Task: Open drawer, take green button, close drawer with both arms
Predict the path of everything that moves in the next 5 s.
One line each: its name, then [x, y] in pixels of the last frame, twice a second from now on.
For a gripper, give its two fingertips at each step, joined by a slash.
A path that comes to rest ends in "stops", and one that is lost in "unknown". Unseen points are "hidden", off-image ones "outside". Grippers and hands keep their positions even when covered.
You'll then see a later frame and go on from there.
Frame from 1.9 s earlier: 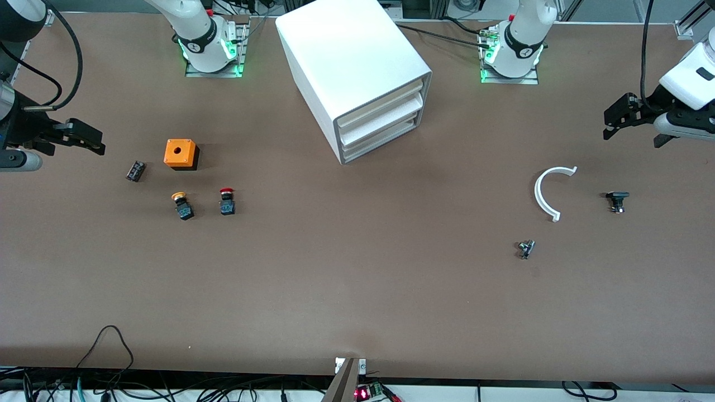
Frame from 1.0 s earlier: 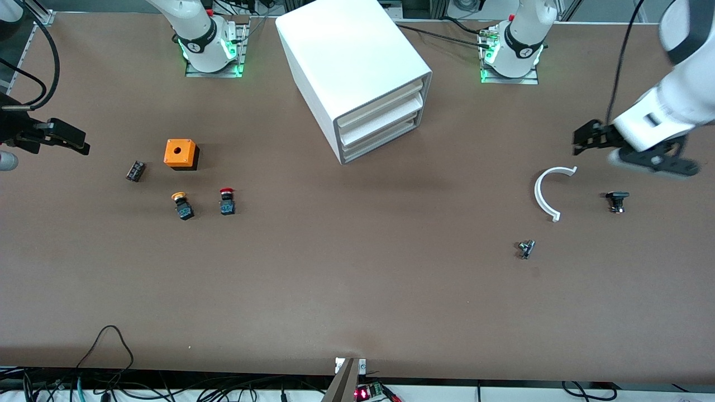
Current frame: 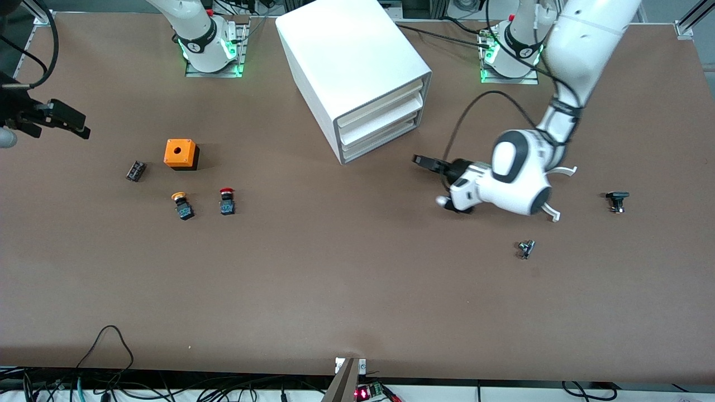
white bottom drawer: [363, 109] [363, 109] [363, 109] [369, 117] [391, 150] [393, 152] stops
robot's left gripper: [414, 158]/[433, 165] [390, 129]/[406, 137] [385, 119]/[398, 126] [393, 135]/[398, 138] [419, 179]/[424, 182] [473, 202]/[492, 214] [570, 161]/[606, 178] [608, 141]/[655, 150] [612, 143]/[659, 150] stops
robot's right gripper: [41, 133]/[86, 135] [42, 131]/[87, 133] [43, 132]/[88, 133] [43, 132]/[88, 133] [44, 136]/[89, 137] [49, 139]/[94, 139] [140, 161]/[181, 153] [255, 167]/[288, 148] [342, 175]/[363, 147] [378, 183]/[386, 152] [390, 184]/[392, 153]

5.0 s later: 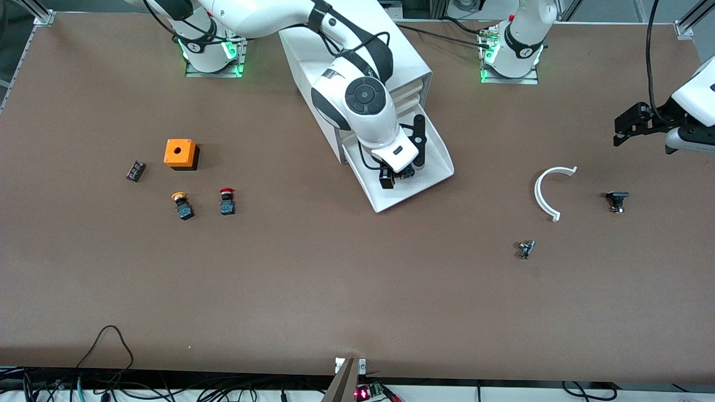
white bottom drawer: [395, 156] [395, 156] [395, 156] [395, 156] [395, 156] [395, 156] [394, 155] [392, 152] [390, 149] [382, 137] [373, 124]
green button: [400, 171] [400, 171] [400, 171] [400, 171] [401, 169] [390, 177] [361, 187] [317, 197] [272, 207] stops
robot's left gripper: [617, 143]/[665, 150] [618, 143]/[666, 150] [616, 143]/[664, 150] [613, 145]/[660, 152] [605, 149]/[651, 157] [597, 151]/[642, 157] [524, 179]/[562, 178] [445, 202]/[475, 196] [418, 192]/[446, 187] [390, 157]/[418, 156] [379, 149]/[407, 150]
robot's right gripper: [390, 183]/[392, 153] [394, 183]/[393, 155] [399, 181]/[398, 153] [399, 185]/[398, 159] [401, 178]/[400, 165] [407, 178]/[407, 164] [327, 217]/[340, 204] [274, 218]/[290, 215] [256, 213]/[271, 213] [257, 209]/[271, 209] [246, 207]/[275, 208]

